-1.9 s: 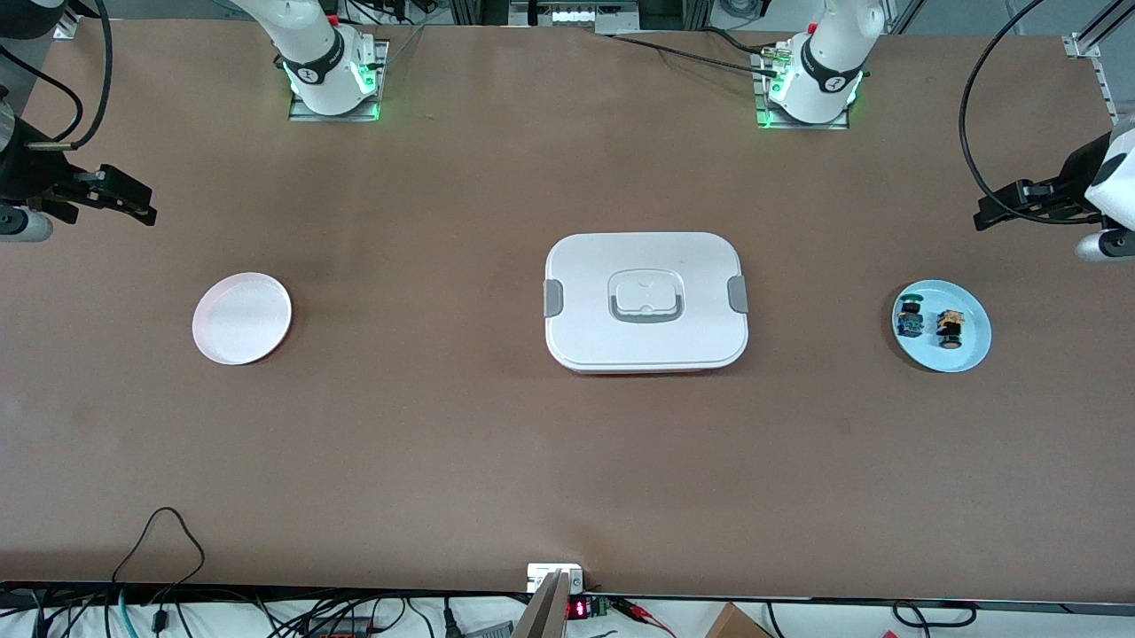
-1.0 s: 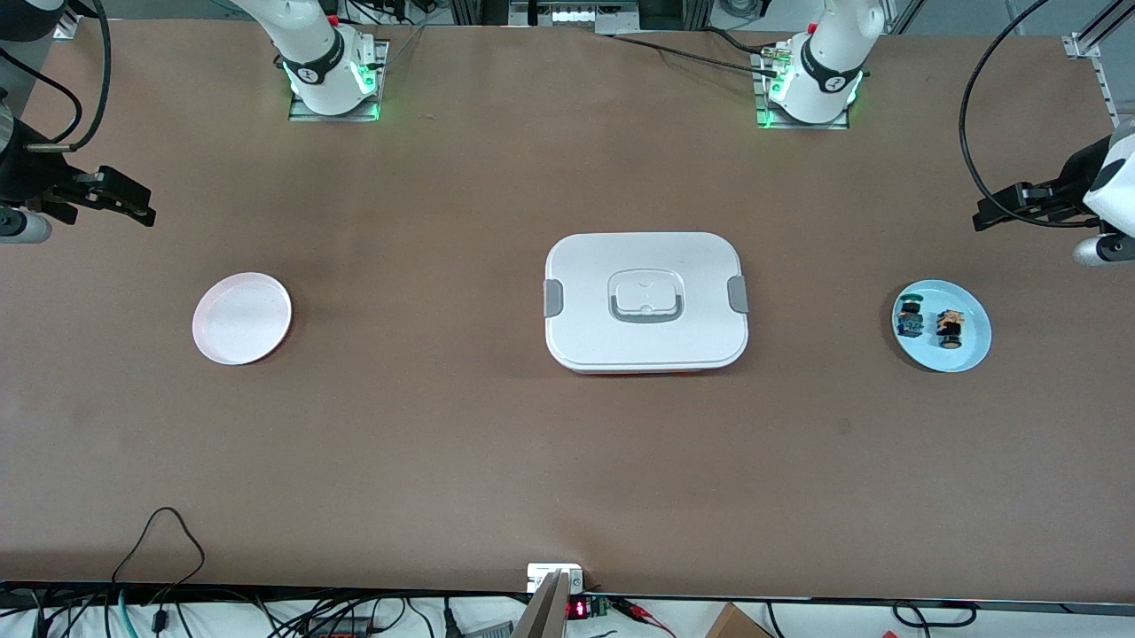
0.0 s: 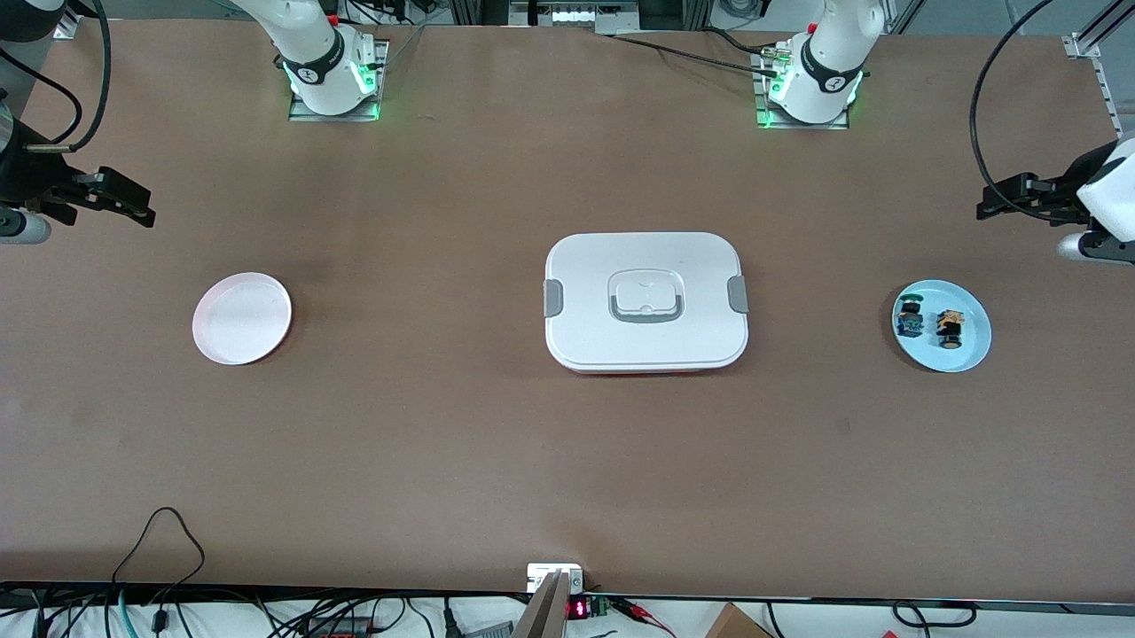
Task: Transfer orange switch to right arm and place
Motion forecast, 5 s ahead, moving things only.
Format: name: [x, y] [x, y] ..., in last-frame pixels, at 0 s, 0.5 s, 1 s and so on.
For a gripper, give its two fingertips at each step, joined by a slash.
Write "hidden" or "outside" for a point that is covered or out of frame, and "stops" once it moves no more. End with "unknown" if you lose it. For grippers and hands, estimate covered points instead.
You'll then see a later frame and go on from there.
orange switch: [951, 328] [951, 328] [951, 328] [951, 328] [951, 328] [951, 328] [951, 328] [951, 328] [958, 329] [974, 326] [905, 283]
robot's left gripper: [982, 213]/[1049, 220] [1021, 216]/[1077, 241] [1019, 239]/[1048, 286] [976, 266]/[985, 313] [957, 286]/[958, 331] [950, 298]/[951, 341] [950, 306]/[952, 349] [948, 309]/[951, 352] [954, 322]/[955, 354] [972, 316]/[971, 350] [911, 262]/[902, 302]

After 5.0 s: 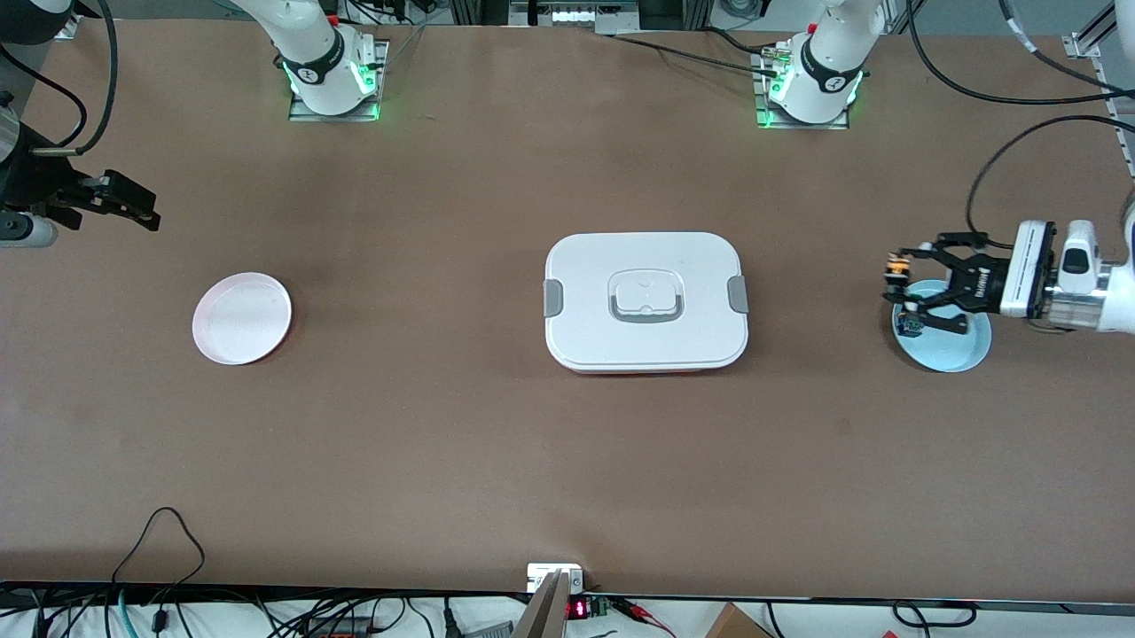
orange switch: [897, 278] [811, 252] [751, 194] [721, 161] [714, 164] stops
robot's left gripper: [900, 256]/[890, 297] [813, 224]/[799, 273] [752, 157]/[745, 213] [707, 134]/[706, 193] stops
robot's right gripper: [82, 223]/[153, 224] [92, 223]/[161, 223] [171, 213]/[224, 204] [307, 173]/[332, 144] [412, 182]/[407, 157] [545, 179]/[540, 163] [614, 193]/[620, 177] [677, 198]/[693, 179] [717, 179]/[737, 161] [713, 186]/[731, 169] [709, 189]/[727, 172]

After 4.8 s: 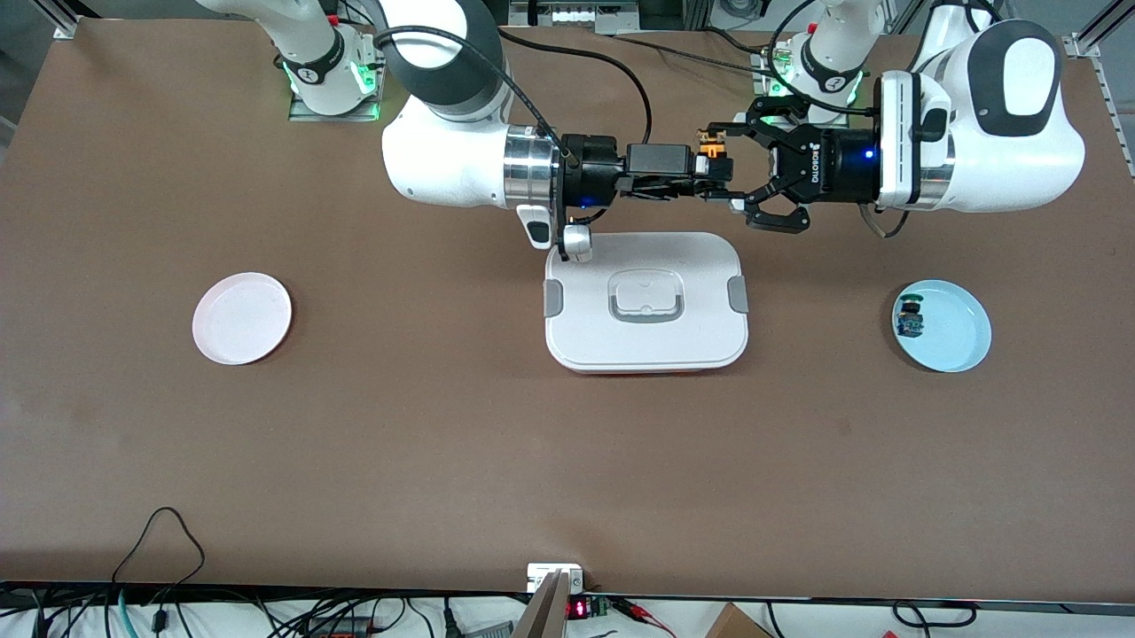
orange switch: [711, 165] [711, 165] [711, 164] [711, 164] [711, 162] [696, 163] [619, 178] [465, 194] [378, 202] [304, 216] hidden
robot's left gripper: [707, 134]/[706, 193] [707, 134]/[706, 193] [707, 134]/[706, 193] [706, 133]/[705, 192] [722, 129]/[723, 209] [848, 165]/[851, 244] [991, 213]/[998, 285] [1035, 253]/[1046, 321] [1010, 277]/[1021, 345] [1019, 297]/[1047, 367] [1072, 277]/outside
robot's right gripper: [712, 187]/[730, 169] [706, 189]/[722, 172] [718, 188]/[729, 175] [720, 186]/[728, 177] [721, 185]/[728, 174] [719, 183]/[726, 172] [638, 200]/[641, 188] [474, 213]/[472, 201] [400, 209]/[403, 198] [315, 227]/[326, 214] [249, 264]/[261, 248]

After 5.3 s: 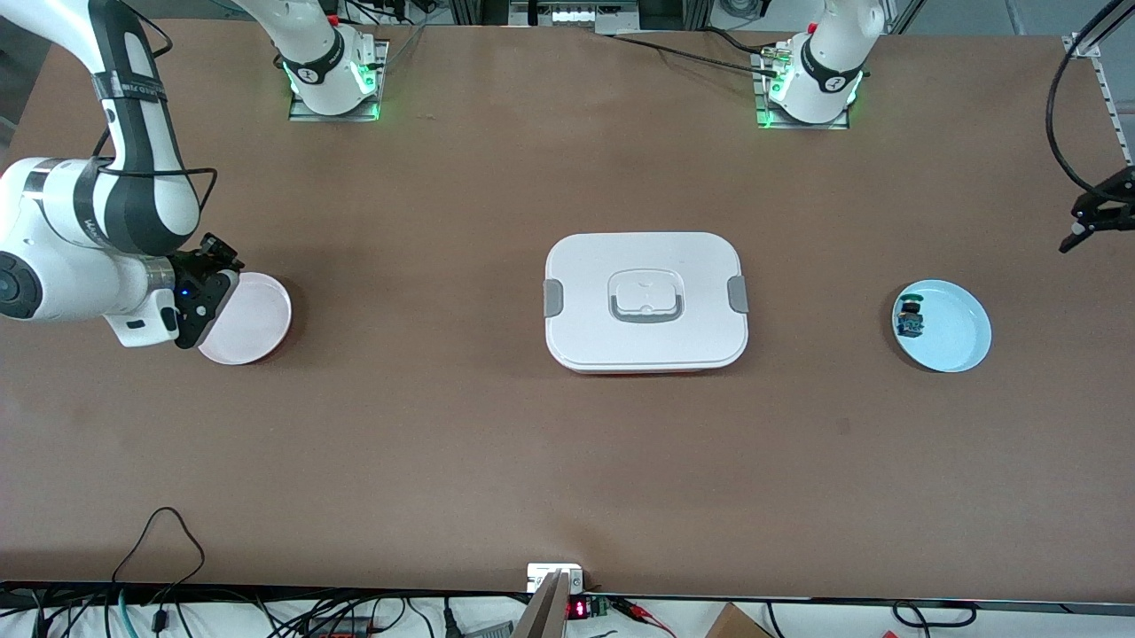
robot's left gripper: [1064, 250]/outside [1000, 226]/[1066, 234] [978, 222]/[1050, 224] [998, 222]/[1074, 224] [1016, 229]/[1095, 229] [1008, 229]/[1087, 230] [995, 223]/[1071, 224] stops
robot's right gripper: [224, 283]/[235, 265] [215, 317]/[223, 298] [234, 329]/[239, 309] [245, 327]/[249, 308] [248, 323]/[251, 305] [250, 327]/[254, 303] [233, 338]/[243, 292] [202, 351]/[225, 302] [167, 343]/[209, 300] [174, 304]/[226, 276] [159, 242]/[215, 228]

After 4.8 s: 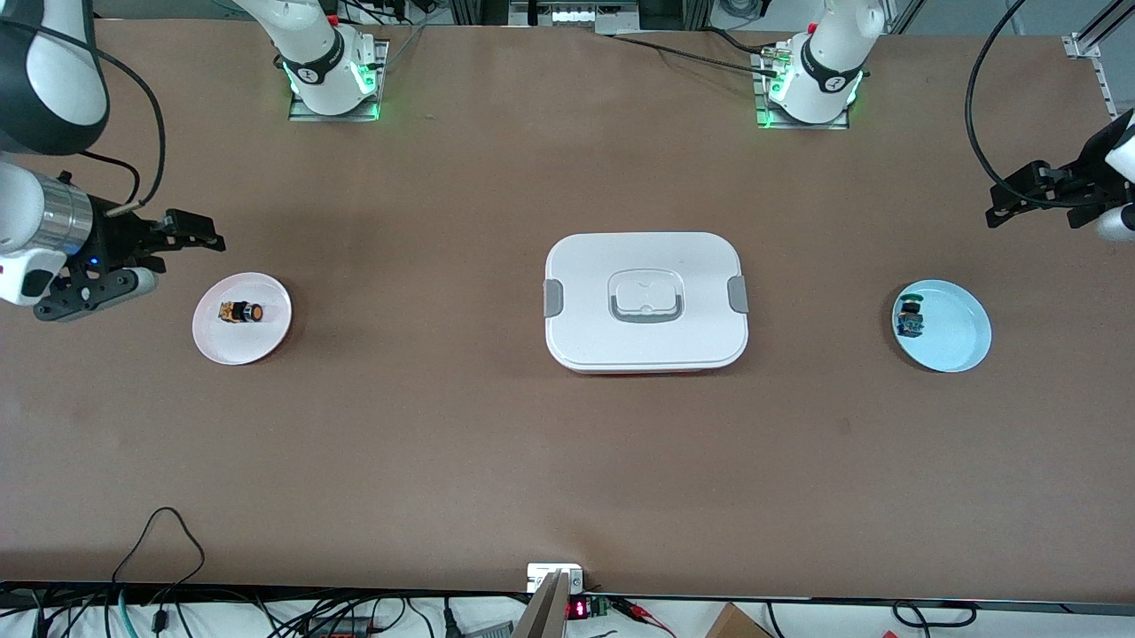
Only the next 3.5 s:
robot's right gripper: [164, 264]/[219, 244] [160, 236]/[222, 226] [119, 259]/[184, 257] [125, 247]/[189, 247] [120, 243]/[184, 244] [77, 226]/[148, 228] [84, 212]/[154, 214] [82, 212]/[152, 214]

